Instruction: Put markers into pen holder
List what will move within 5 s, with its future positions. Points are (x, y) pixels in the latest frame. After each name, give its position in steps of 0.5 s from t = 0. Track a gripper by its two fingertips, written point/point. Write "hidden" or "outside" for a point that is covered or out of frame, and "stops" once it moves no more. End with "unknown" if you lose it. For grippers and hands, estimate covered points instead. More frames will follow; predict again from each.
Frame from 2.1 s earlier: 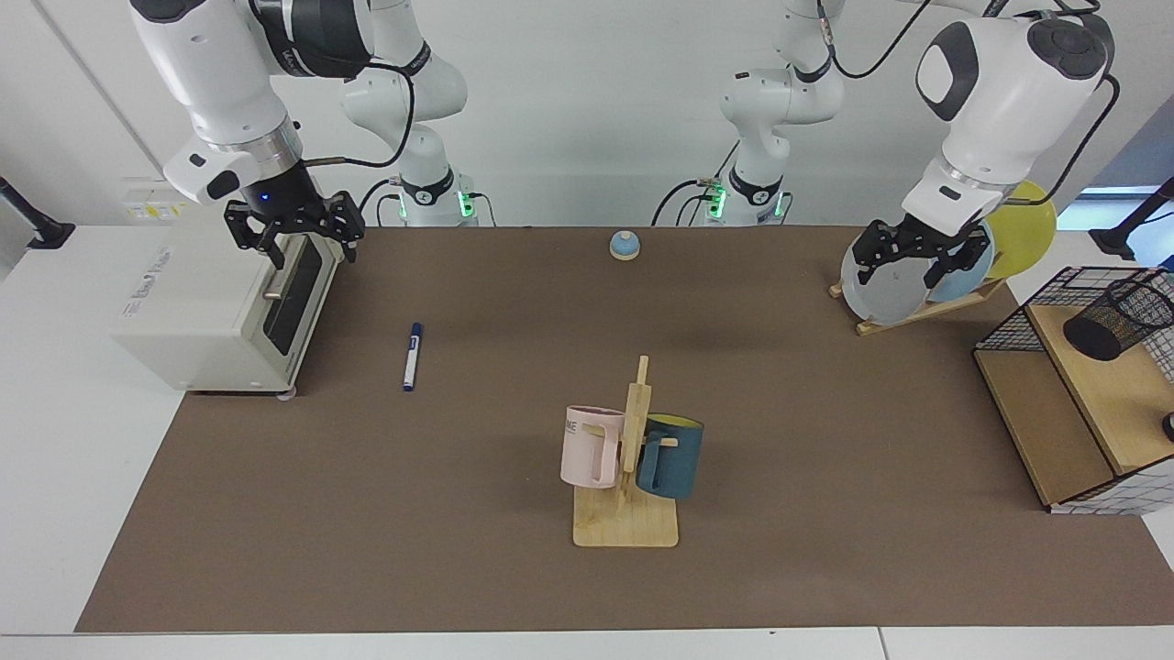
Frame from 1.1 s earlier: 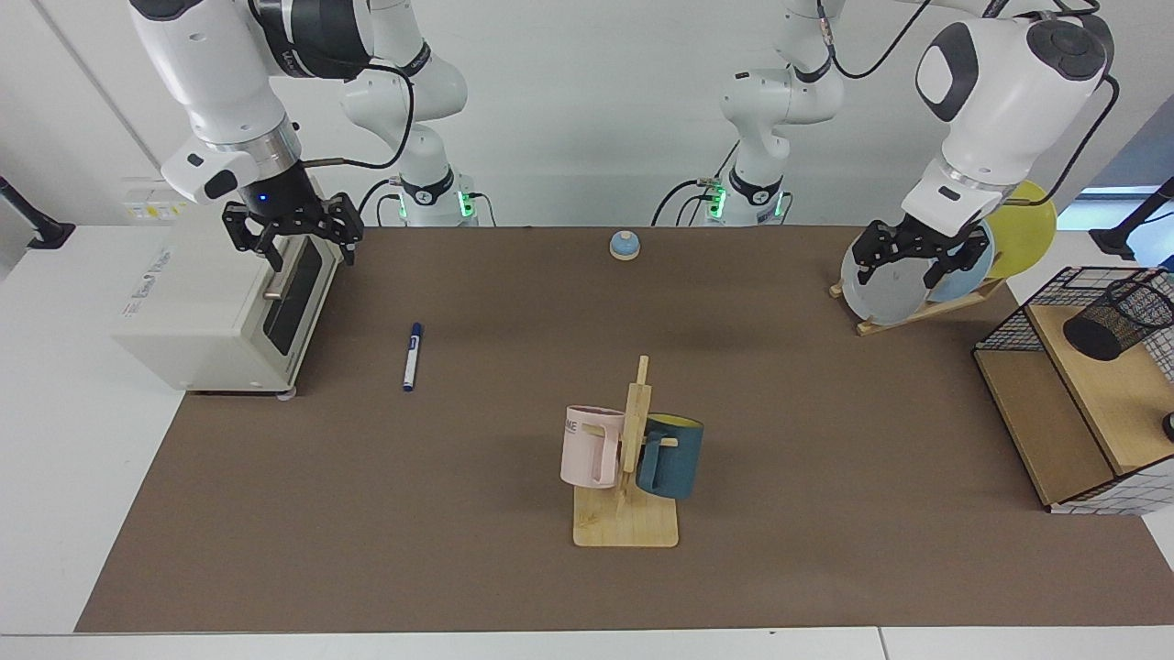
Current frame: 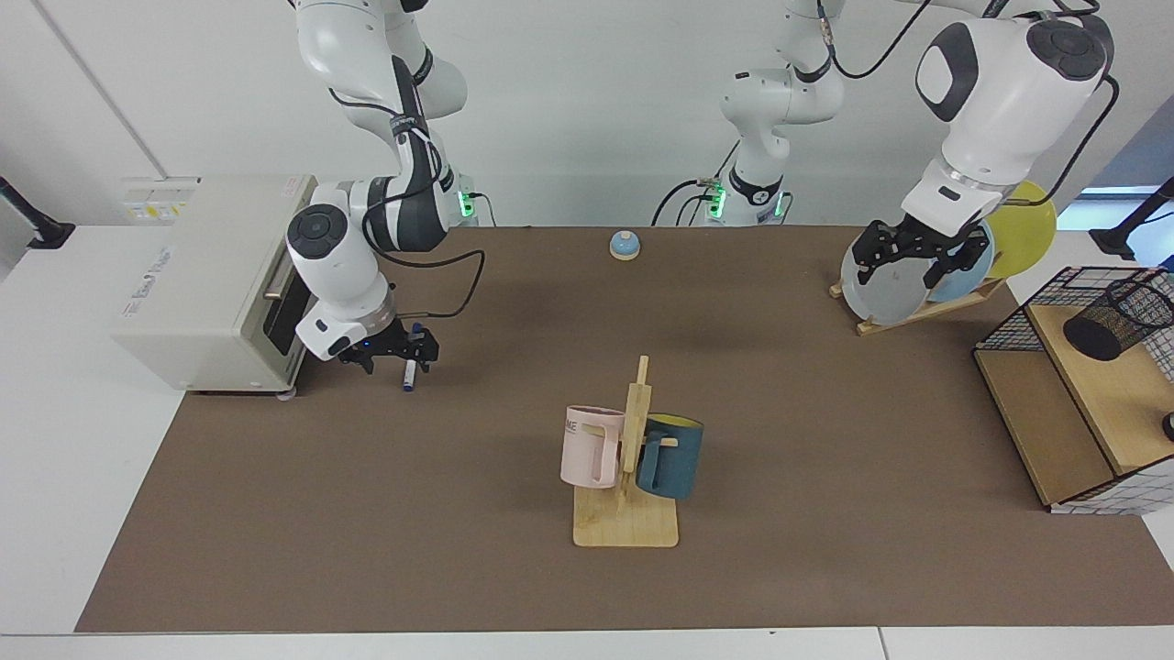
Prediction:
white marker with blue cap: (413, 356) (413, 356) (413, 356) (414, 354) (415, 348) (479, 310) (580, 275) (636, 266) (661, 263) (667, 258) (670, 256)
robot's left gripper: (863, 281)/(925, 285) (860, 277)/(923, 285) (858, 269)/(920, 289) (862, 261)/(917, 296) (860, 259)/(905, 301) (847, 254)/(886, 298) (779, 239)/(806, 285) (736, 233)/(757, 273) (703, 241)/(721, 281) (678, 245)/(694, 284) (678, 240)/(693, 273)
robot's right gripper: (381, 369)/(430, 369) (382, 372)/(429, 374) (390, 374)/(424, 376) (405, 377)/(413, 378) (426, 340)/(433, 343) (502, 303)/(506, 310) (598, 280)/(599, 288) (631, 273)/(630, 281) (631, 273)/(631, 281) (643, 266)/(644, 274) (643, 266)/(644, 274)

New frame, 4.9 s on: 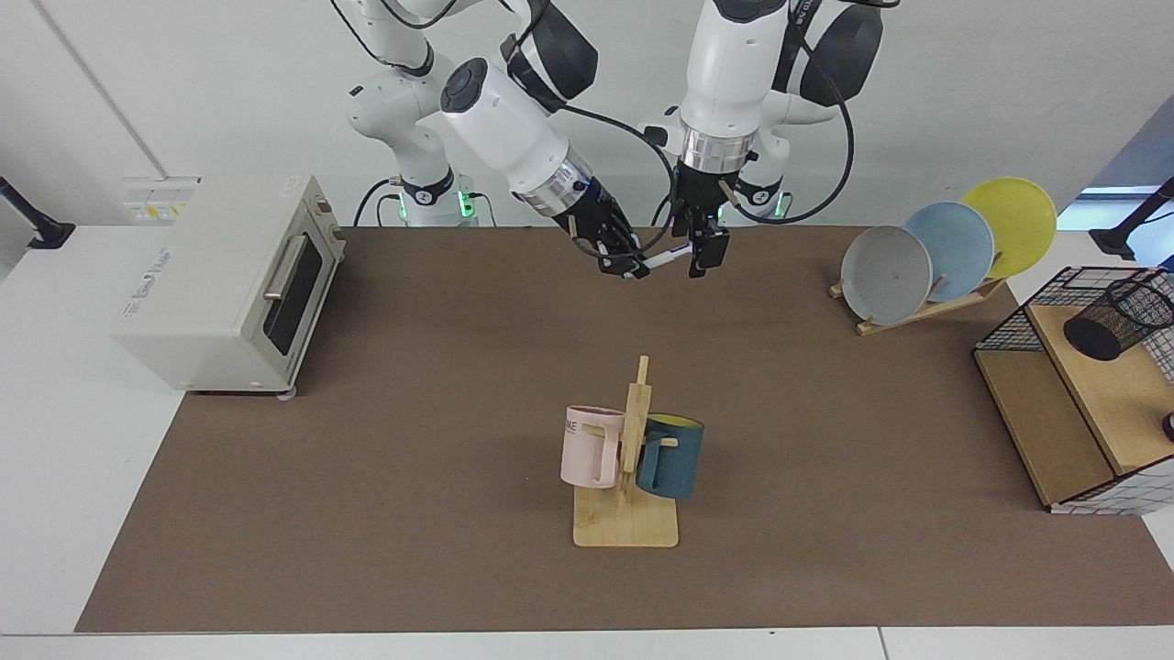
white marker with blue cap: (670, 257) (669, 256) (689, 268) (792, 285) (932, 283) (1057, 266) (1128, 267) (1163, 281) (1166, 303) (1151, 318) (1128, 326)
robot's left gripper: (677, 237)/(695, 276) (682, 253)/(686, 261) (699, 256)/(704, 265) (801, 274)/(809, 282) (957, 265)/(967, 273) (1135, 240)/(1145, 249) outside outside outside outside (1114, 299)/(1168, 346)
robot's right gripper: (643, 266)/(644, 274) (642, 266)/(644, 274) (609, 248)/(623, 283) (475, 259)/(512, 283) (348, 274)/(404, 274) (296, 240)/(357, 236) (274, 233)/(335, 229) (287, 244)/(353, 238) stops

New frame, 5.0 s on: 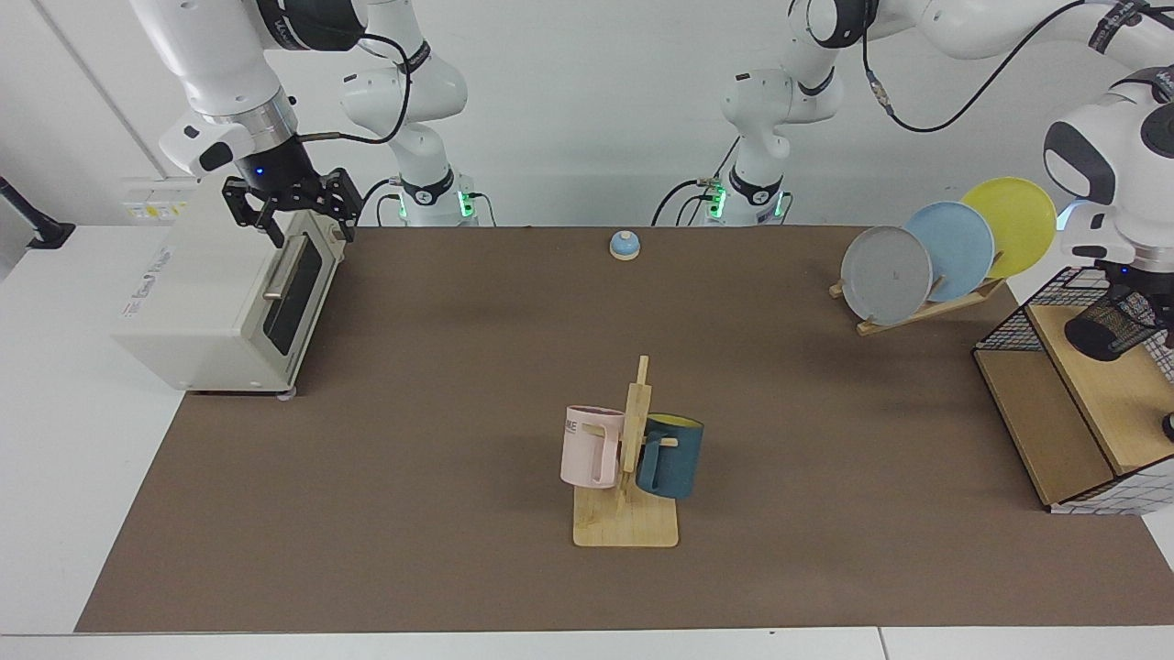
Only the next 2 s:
robot's left gripper: (1115, 299)/(1169, 345) (967, 328)/(1026, 366) (874, 338)/(934, 359) (866, 327)/(927, 333) (886, 270)/(949, 271)

